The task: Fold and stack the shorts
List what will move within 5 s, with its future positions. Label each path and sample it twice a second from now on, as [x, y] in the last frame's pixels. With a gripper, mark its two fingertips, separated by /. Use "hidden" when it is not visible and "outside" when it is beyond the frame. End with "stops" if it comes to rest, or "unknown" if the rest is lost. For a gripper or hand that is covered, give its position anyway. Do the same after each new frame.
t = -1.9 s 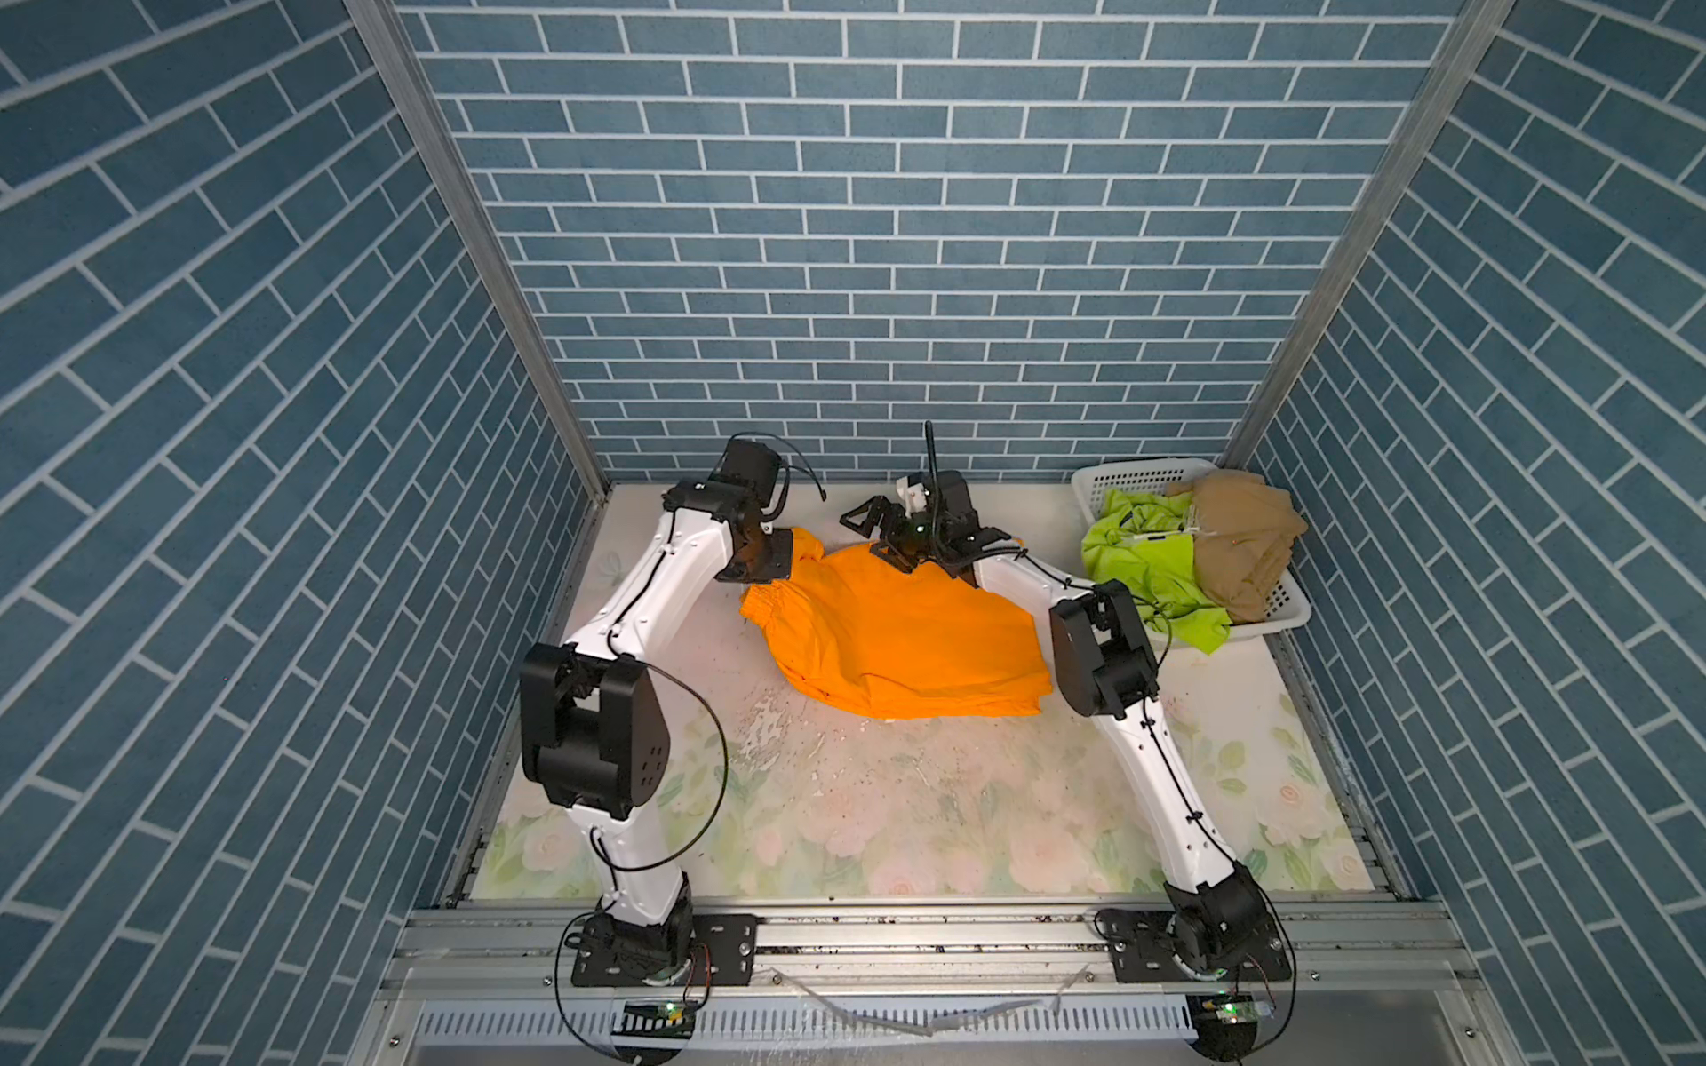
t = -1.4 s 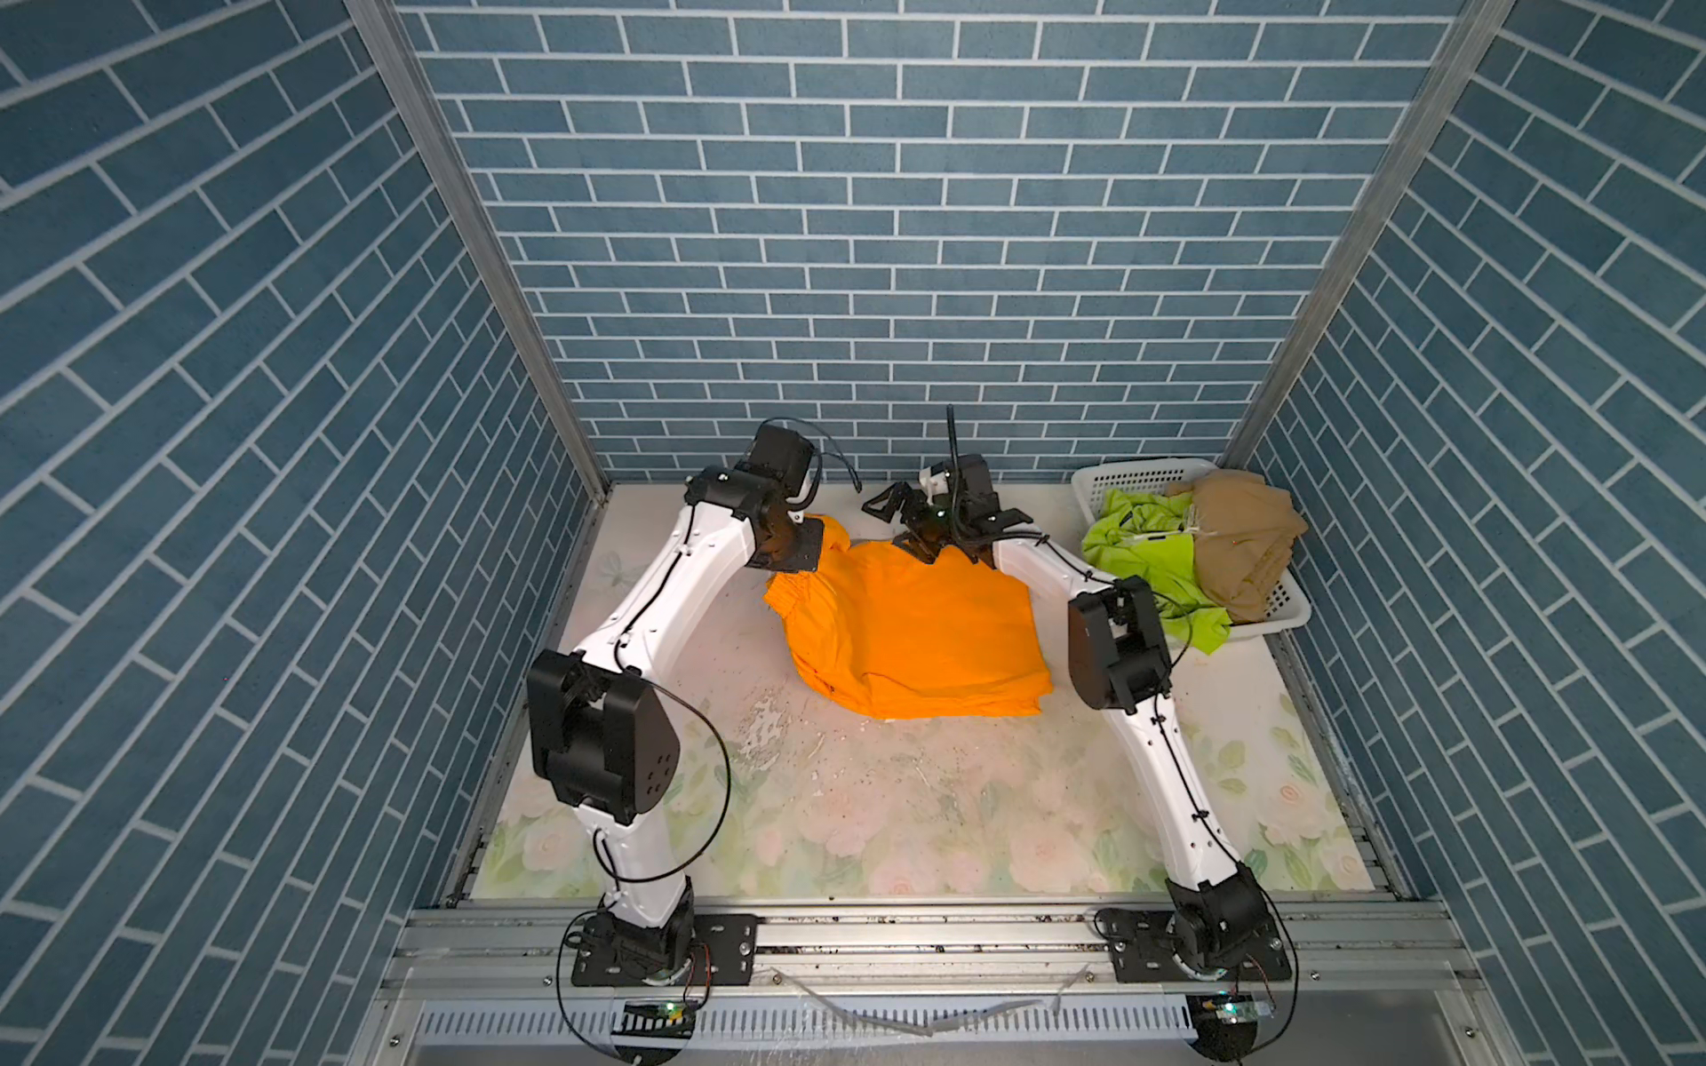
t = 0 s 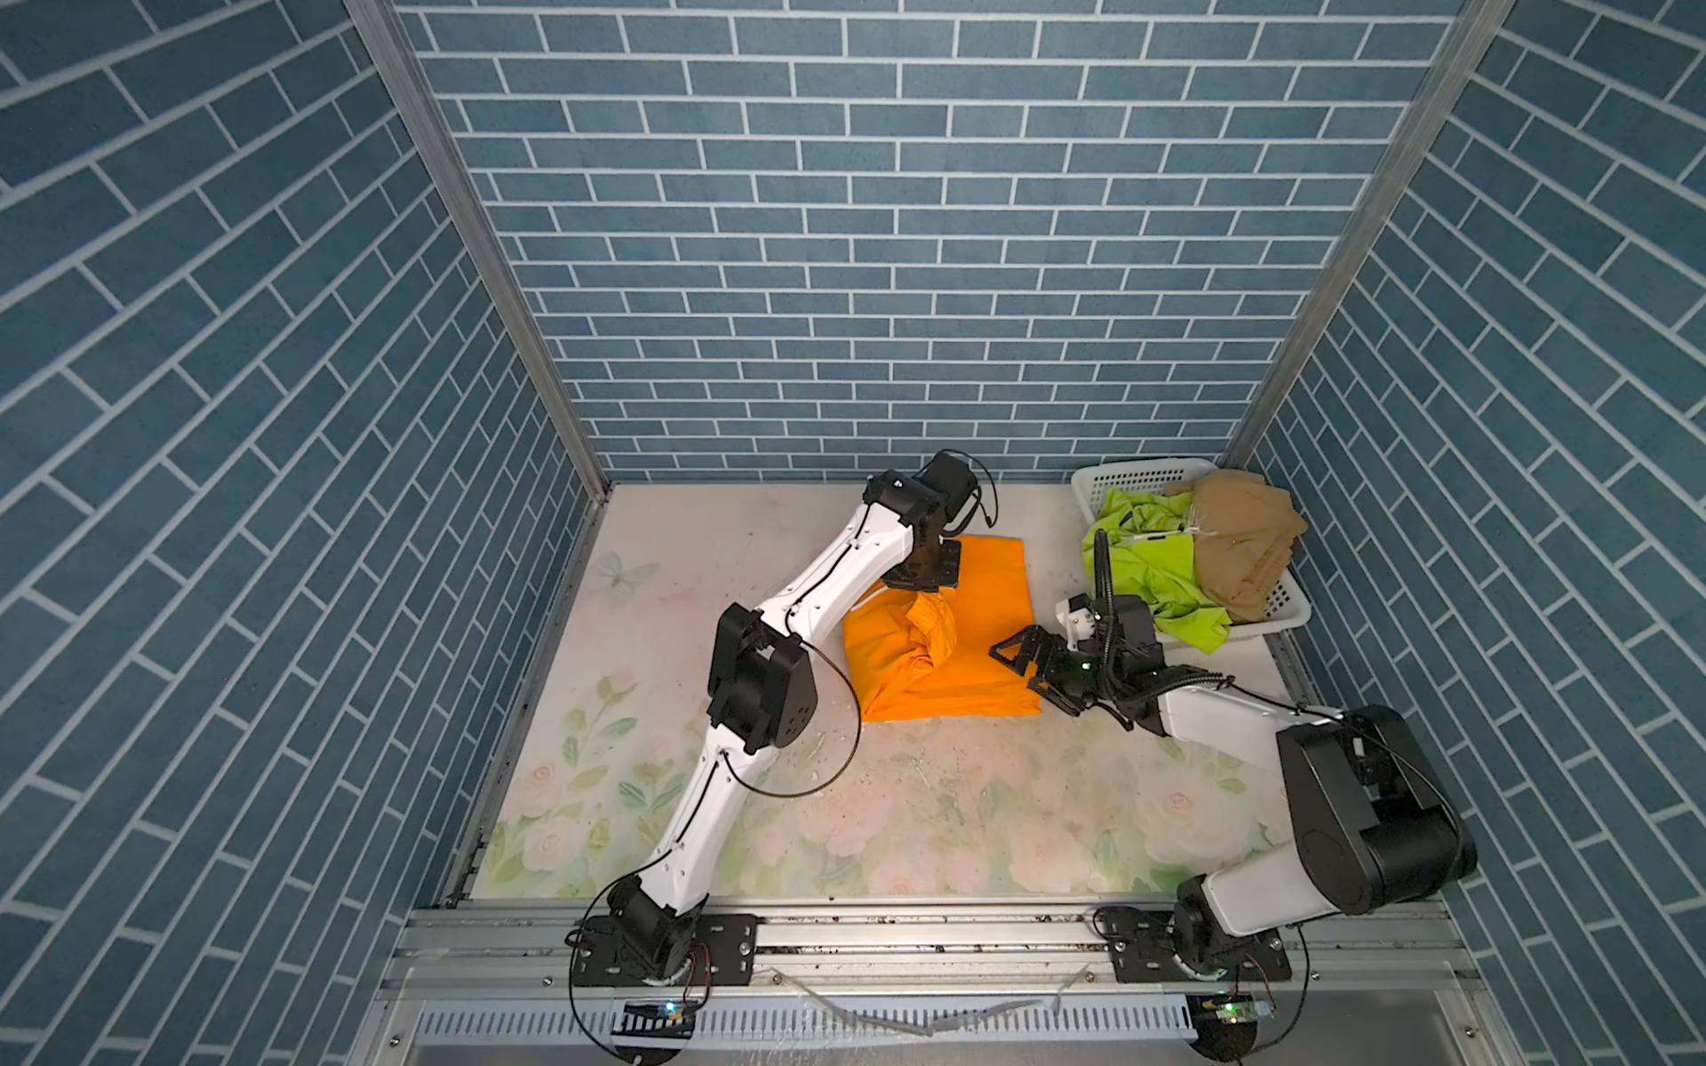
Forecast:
robot's left gripper: [929, 582]/[932, 582] [952, 596]/[956, 596] [910, 505]/[971, 491] [891, 553]/[943, 540] [876, 542]/[914, 530] [893, 545]/[899, 543] [883, 542]/[884, 541] [860, 539]/[881, 526] [864, 532]/[899, 498] [881, 547]/[915, 513] [859, 549]/[893, 515]
robot's right gripper: [992, 651]/[1028, 682] [988, 664]/[1020, 692] [997, 640]/[1039, 663] [963, 643]/[1012, 641] [990, 655]/[998, 654] [996, 657]/[1001, 657] [1023, 654]/[1027, 654] [1021, 646]/[1053, 650] [989, 573]/[1028, 581] [991, 561]/[993, 562] [999, 561]/[1003, 562]

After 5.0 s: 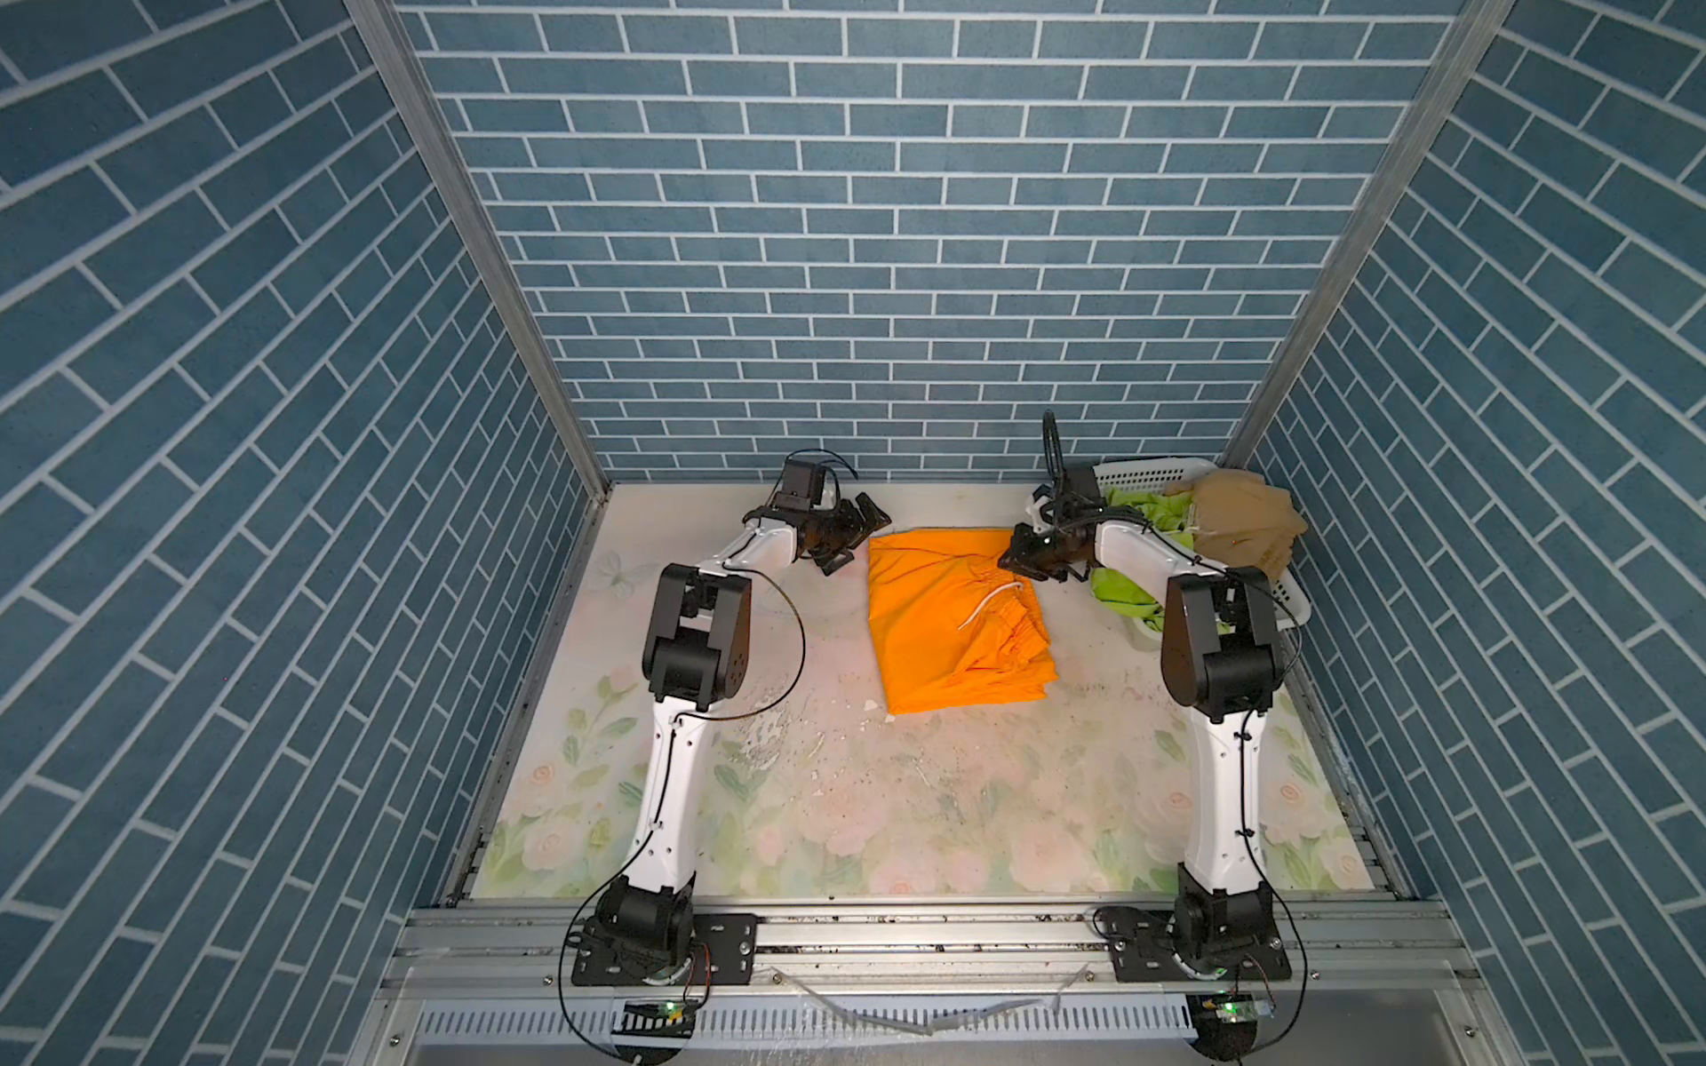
orange shorts: [954, 621] [954, 621] [954, 621] [954, 621] [954, 621] [954, 621] [933, 617] [825, 599] [770, 588] [722, 579] [675, 569]
robot's left gripper: [856, 548]/[891, 515] [889, 541]/[926, 507] [907, 578]/[939, 542] [886, 561]/[918, 527] [853, 557]/[900, 535] [854, 628]/[900, 616] [885, 625]/[888, 625] [768, 574]/[769, 574] [636, 556]/[637, 556] [609, 539]/[610, 540] [568, 508]/[620, 526]
robot's right gripper: [999, 562]/[1006, 565] [982, 559]/[1026, 573] [958, 626]/[1001, 640] [976, 650]/[1019, 665] [1022, 595]/[1067, 616] [1025, 614]/[1070, 636] [1025, 623]/[1071, 645] [994, 625]/[1039, 643] [887, 592]/[932, 595] [876, 587]/[920, 588] [894, 587]/[941, 585]

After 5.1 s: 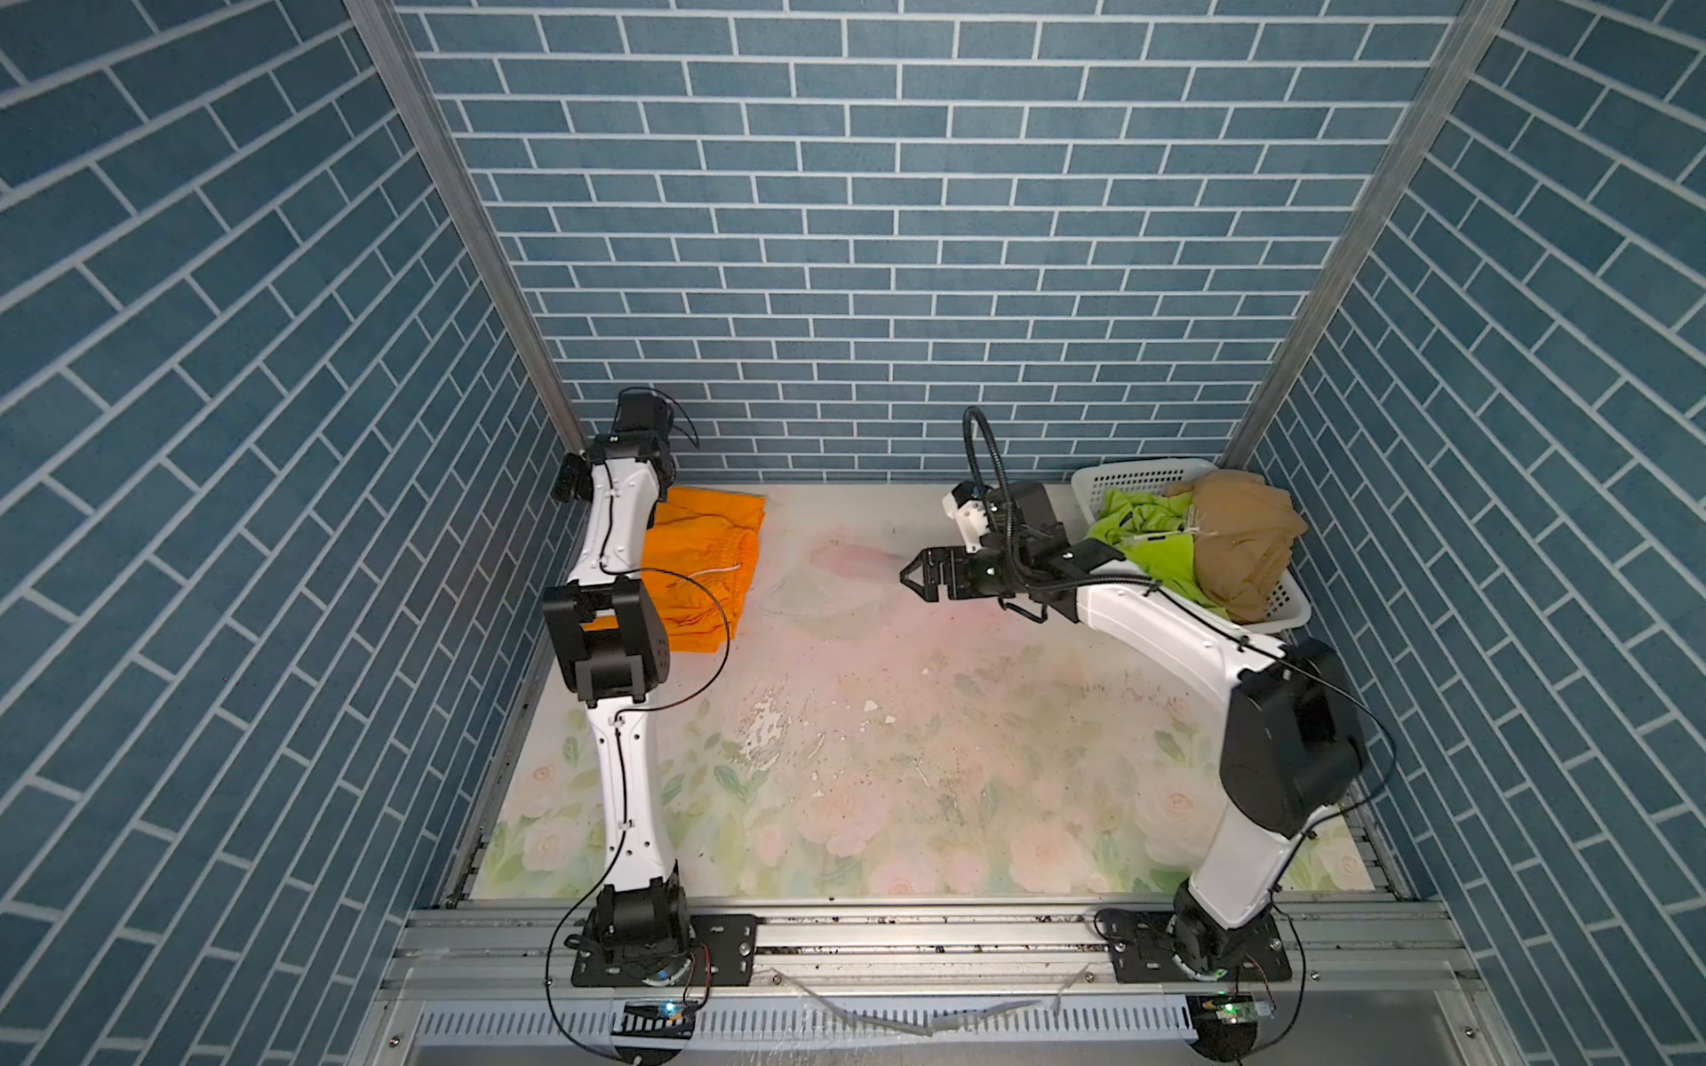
lime green shorts: [1149, 562] [1149, 562] [1149, 562] [1145, 547] [1141, 529] [1106, 462] [997, 595] [1004, 612] [1008, 613] [994, 620] [972, 631]
robot's left gripper: [557, 489]/[617, 509] [721, 401]/[792, 426] [987, 488]/[1035, 540] [996, 520]/[1044, 570] [919, 503]/[981, 542] [880, 525]/[945, 554] [730, 540]/[801, 534] [769, 579]/[835, 573] [913, 587]/[974, 595] [989, 579]/[1046, 595] [872, 525]/[929, 525]
robot's right gripper: [903, 577]/[952, 573] [1143, 515]/[1209, 540] [1186, 571]/[1239, 610] [1198, 589]/[1200, 590] [1186, 424]/[1187, 425] [1149, 251]/[1150, 252] [872, 465]/[883, 468] [1100, 514]/[1151, 544] [1137, 561]/[1179, 599] [1143, 535]/[1145, 537] [964, 495]/[967, 496]

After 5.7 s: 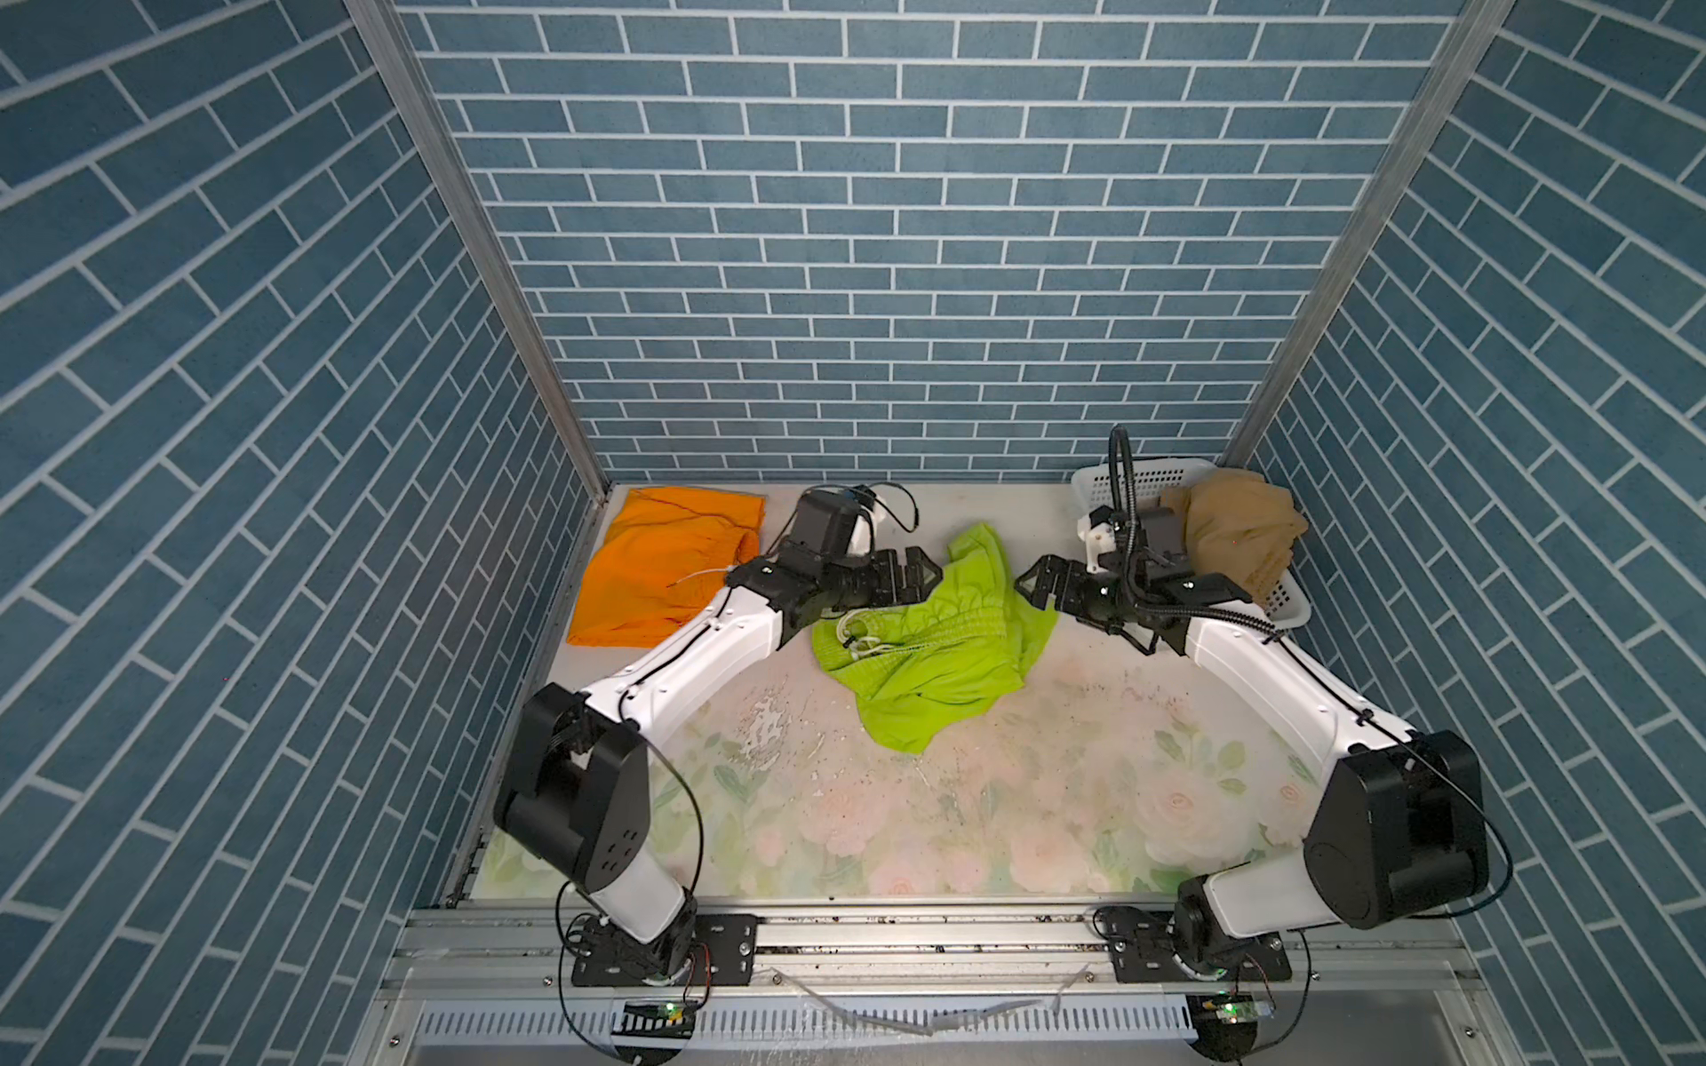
lime green shorts: [941, 648] [941, 648] [966, 640] [1015, 633] [1030, 630] [1032, 628] [1031, 612] [1029, 577] [1027, 542] [1059, 497] [1078, 476]
robot's left gripper: [886, 582]/[940, 574] [920, 596]/[978, 598] [867, 591]/[926, 587] [873, 626]/[926, 611] [915, 624]/[950, 587] [937, 624]/[952, 574] [940, 639]/[952, 587] [954, 625]/[957, 605] [931, 526]/[932, 524] [904, 289]/[905, 288] [877, 340]/[878, 338]
robot's right gripper: [1016, 584]/[1066, 602] [983, 615]/[1020, 634] [1000, 595]/[1002, 596] [1103, 564]/[1106, 565] [1106, 533]/[1108, 534] [1105, 532]/[1108, 533] [1106, 530]/[1109, 531] [1109, 526]/[1112, 527] [1127, 510]/[1130, 512] [1222, 345]/[1225, 346] [1190, 398]/[1194, 398]

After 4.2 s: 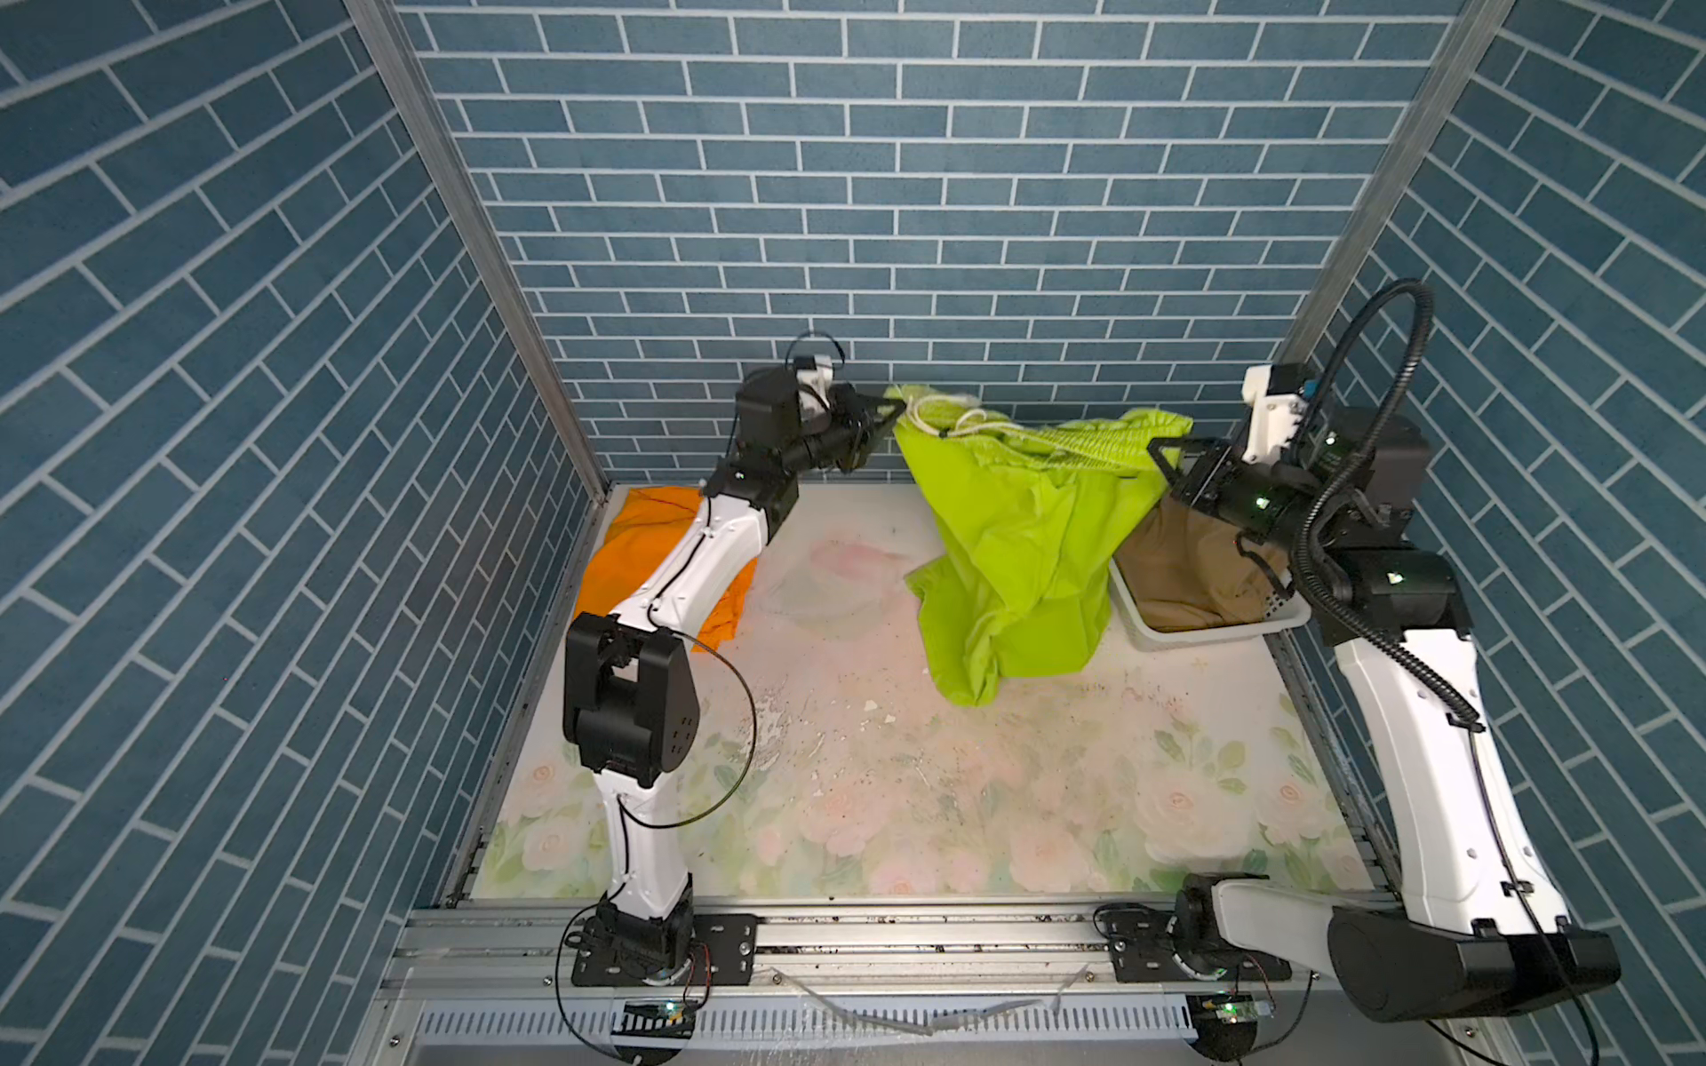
lime green shorts: [1026, 528] [1081, 477] [1058, 491] [1038, 510] [977, 512] [888, 526] [874, 579] [868, 601] stops
robot's left gripper: [902, 406]/[902, 404] [906, 297]/[907, 296] [868, 349]/[868, 348] [872, 374]/[873, 372] [886, 352]/[887, 351] [756, 441]/[757, 439] [733, 490]/[743, 479] [708, 503]/[749, 469] [741, 661]/[783, 618] [735, 743]/[779, 697] [744, 731]/[761, 702]
robot's right gripper: [1156, 445]/[1158, 447] [1229, 348]/[1232, 348] [1183, 411]/[1186, 412] [1163, 424]/[1165, 425] [1071, 462]/[1074, 463] [838, 625]/[841, 625] [757, 705]/[775, 707] [860, 612]/[906, 617] [1019, 688]/[1072, 717] [1040, 690]/[1079, 719] [1032, 674]/[1044, 685]

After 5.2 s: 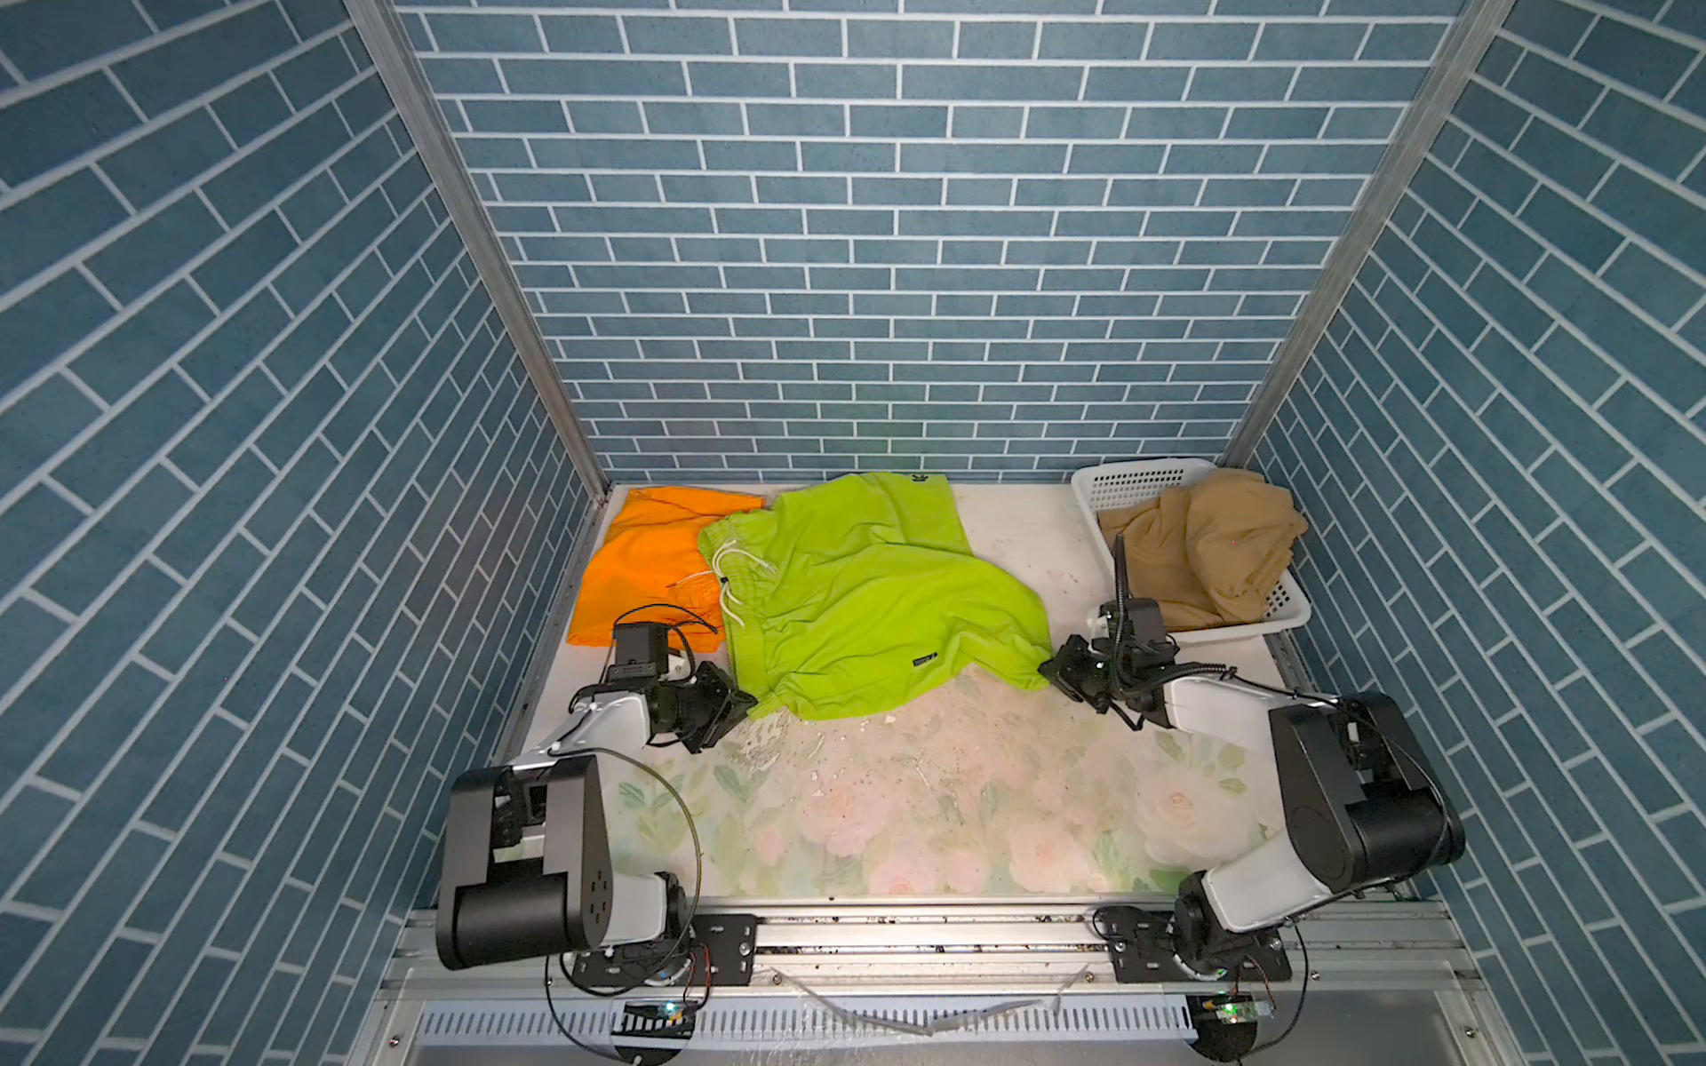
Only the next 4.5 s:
lime green shorts: [866, 602] [877, 578] [873, 630] [866, 642] stops
robot's left gripper: [753, 709]/[756, 702] [715, 666]/[715, 665] [684, 717]/[685, 716] [651, 715]/[682, 657] [767, 720]/[813, 678] [739, 757]/[783, 710] [741, 763]/[785, 716] [742, 667]/[792, 627] [735, 639]/[786, 601] [717, 582]/[769, 549]
robot's right gripper: [1042, 669]/[1043, 670] [1108, 619]/[1109, 621] [1082, 720]/[1106, 736] [1040, 635]/[1077, 654] [987, 624]/[1012, 642] [995, 631]/[996, 632] [1038, 609]/[1039, 610] [1034, 562]/[1070, 578] [992, 572]/[1015, 584] [1009, 589]/[1011, 590]

